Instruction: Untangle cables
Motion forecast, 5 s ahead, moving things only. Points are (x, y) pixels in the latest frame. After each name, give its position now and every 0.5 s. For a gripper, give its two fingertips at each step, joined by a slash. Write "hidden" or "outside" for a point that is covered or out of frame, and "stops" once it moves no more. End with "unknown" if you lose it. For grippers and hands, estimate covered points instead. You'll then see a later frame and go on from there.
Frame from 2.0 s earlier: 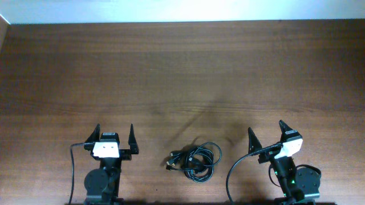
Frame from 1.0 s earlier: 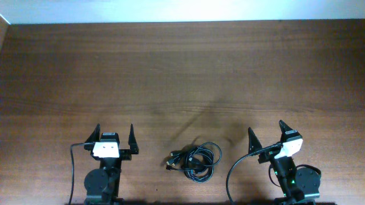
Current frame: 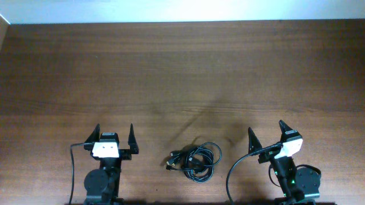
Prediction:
robot's left gripper: (100, 124)/(131, 124) (110, 120)/(139, 122) (130, 115)/(155, 121) (135, 119)/(159, 124) (138, 119)/(161, 124) (143, 115)/(165, 121) (143, 115)/(165, 121) (150, 116)/(170, 121) (155, 112)/(175, 118) stops
robot's right gripper: (250, 128)/(279, 121) (250, 128)/(279, 121) (250, 128)/(279, 121) (250, 128)/(279, 121) (250, 128)/(279, 121) (250, 128)/(279, 121) (250, 128)/(279, 121) (250, 128)/(279, 121) (251, 127)/(280, 121) (261, 136)/(290, 134) (221, 154)/(244, 153)

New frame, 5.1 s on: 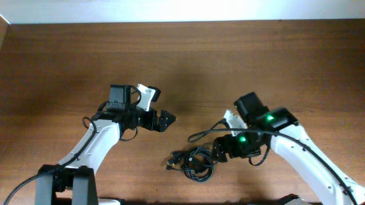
tangled black cable bundle: (196, 162) (196, 162) (200, 117) (192, 110) (178, 111) (173, 110) (177, 110) (186, 120) (198, 137) (208, 153) (215, 146)
robot's left gripper: (157, 112)/(175, 119) (145, 112)/(167, 115) (146, 112)/(168, 115) (162, 111)/(179, 119) (161, 112)/(178, 116) (167, 116)/(177, 111) (178, 113)/(180, 113) (183, 118)/(184, 119) (194, 121)/(195, 124) (203, 151)/(203, 155) (214, 152)/(214, 155)
robot's right gripper: (213, 158)/(235, 154) (198, 162)/(216, 154) (202, 113)/(202, 113) (196, 105)/(196, 105) (178, 109)/(178, 109) (170, 108)/(170, 108) (170, 112)/(170, 112) (218, 107)/(240, 103) (231, 135)/(249, 121) (233, 159)/(239, 143) (239, 155)/(239, 155)

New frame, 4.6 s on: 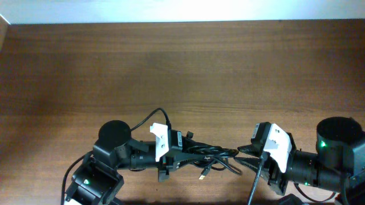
tangled black cable bundle: (210, 158) (217, 142) (219, 144) (219, 155) (221, 146) (219, 157) (218, 161) (220, 157) (220, 149) (220, 142) (221, 146)
robot's left gripper: (203, 151)/(203, 155) (211, 144)/(212, 147) (205, 130)/(207, 132) (212, 155)/(212, 158) (211, 144)/(211, 146) (209, 153)/(209, 155) (208, 145)/(209, 147) (201, 135)/(202, 136) (212, 159)/(212, 161) (217, 151)/(218, 153) (206, 135)/(207, 136)
robot's right gripper: (235, 157)/(238, 150) (249, 147)/(249, 147) (286, 139)/(286, 139) (243, 158)/(251, 147) (254, 146)/(254, 146) (246, 160)/(258, 144) (250, 156)/(250, 156) (252, 150)/(280, 137) (241, 178)/(259, 150) (241, 159)/(241, 159) (245, 165)/(257, 151)

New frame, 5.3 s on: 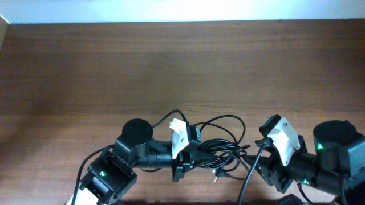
tangled black cable bundle: (222, 150) (225, 147) (222, 136) (219, 135) (219, 147) (226, 166) (223, 140) (227, 146) (225, 151) (225, 146) (223, 133)
robot's left gripper: (215, 153)/(216, 155) (221, 153)/(221, 155) (207, 130)/(208, 131) (217, 152)/(217, 154) (205, 134)/(207, 135) (220, 173)/(219, 176) (216, 142)/(217, 143) (222, 148)/(223, 150) (223, 154)/(224, 157) (224, 153)/(224, 155) (226, 146)/(226, 148)
robot's right gripper: (244, 157)/(255, 144) (244, 156)/(244, 156) (274, 147)/(274, 147) (252, 156)/(254, 154) (260, 153)/(273, 146) (273, 139)/(292, 138) (249, 147)/(266, 137) (243, 153)/(257, 142) (231, 173)/(239, 151) (239, 135)/(256, 125) (250, 116)/(255, 114)

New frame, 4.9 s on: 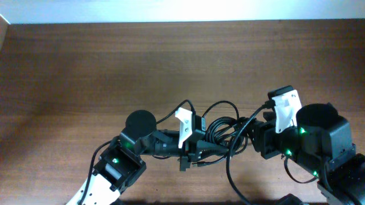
tangled black cable bundle: (223, 134) (224, 131) (225, 137) (228, 151) (228, 151) (226, 140) (225, 147) (226, 159) (227, 157) (223, 168) (225, 165)
robot's left gripper: (226, 148)/(226, 150) (222, 140)/(223, 142) (216, 145)/(217, 147) (221, 160)/(221, 162) (222, 163)/(222, 165) (223, 157)/(223, 159) (221, 163)/(221, 165) (220, 176)/(220, 178) (220, 182)/(219, 185) (217, 189)/(216, 191) (220, 180)/(219, 182)
robot's right gripper: (247, 120)/(266, 113) (244, 109)/(244, 108) (257, 97)/(272, 90) (240, 147)/(257, 128) (242, 125)/(243, 125) (238, 106)/(238, 106) (236, 89)/(237, 89) (254, 106)/(290, 89) (241, 152)/(268, 128) (240, 168)/(263, 136) (257, 147)/(291, 134)

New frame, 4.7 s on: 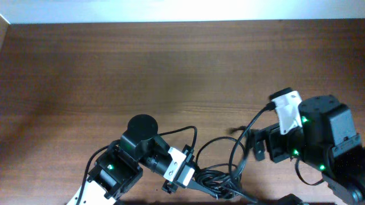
tangled black cable bundle: (221, 174) (229, 158) (236, 165) (208, 135) (204, 129) (212, 135) (214, 137) (214, 133) (210, 117) (203, 112) (201, 112)
robot's left gripper: (217, 190)/(216, 192) (222, 168)/(221, 171) (225, 176)/(224, 178) (206, 139)/(206, 141) (203, 138)/(202, 140) (212, 152)/(211, 154) (213, 150)/(212, 152) (213, 150)/(212, 152) (215, 129)/(215, 131) (202, 114)/(203, 115) (162, 121)/(187, 130)
robot's right gripper: (246, 134)/(279, 120) (263, 176)/(293, 151) (260, 169)/(290, 141) (233, 119)/(263, 93) (224, 132)/(245, 100) (221, 127)/(241, 95) (230, 131)/(254, 100) (219, 126)/(240, 97) (240, 106)/(275, 97) (239, 114)/(269, 100) (238, 116)/(268, 103)

